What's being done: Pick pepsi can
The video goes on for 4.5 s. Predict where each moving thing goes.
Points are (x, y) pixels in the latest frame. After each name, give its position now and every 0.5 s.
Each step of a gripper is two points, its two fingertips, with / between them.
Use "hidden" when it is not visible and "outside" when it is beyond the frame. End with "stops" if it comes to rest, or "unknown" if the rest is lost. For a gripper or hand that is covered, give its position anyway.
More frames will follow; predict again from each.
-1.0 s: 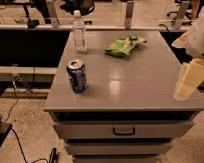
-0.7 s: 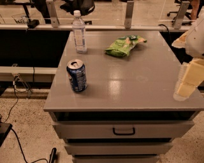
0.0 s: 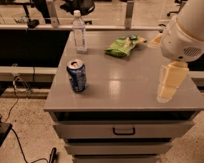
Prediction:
robot gripper: (163, 100)/(149, 46) (147, 102)/(129, 48) (131, 103)/(108, 51) (119, 101)/(91, 51) (113, 92)/(84, 45) (101, 84)/(71, 41) (93, 82)/(62, 43) (88, 82)/(57, 49) (86, 83)/(60, 56) (81, 80)/(65, 63)

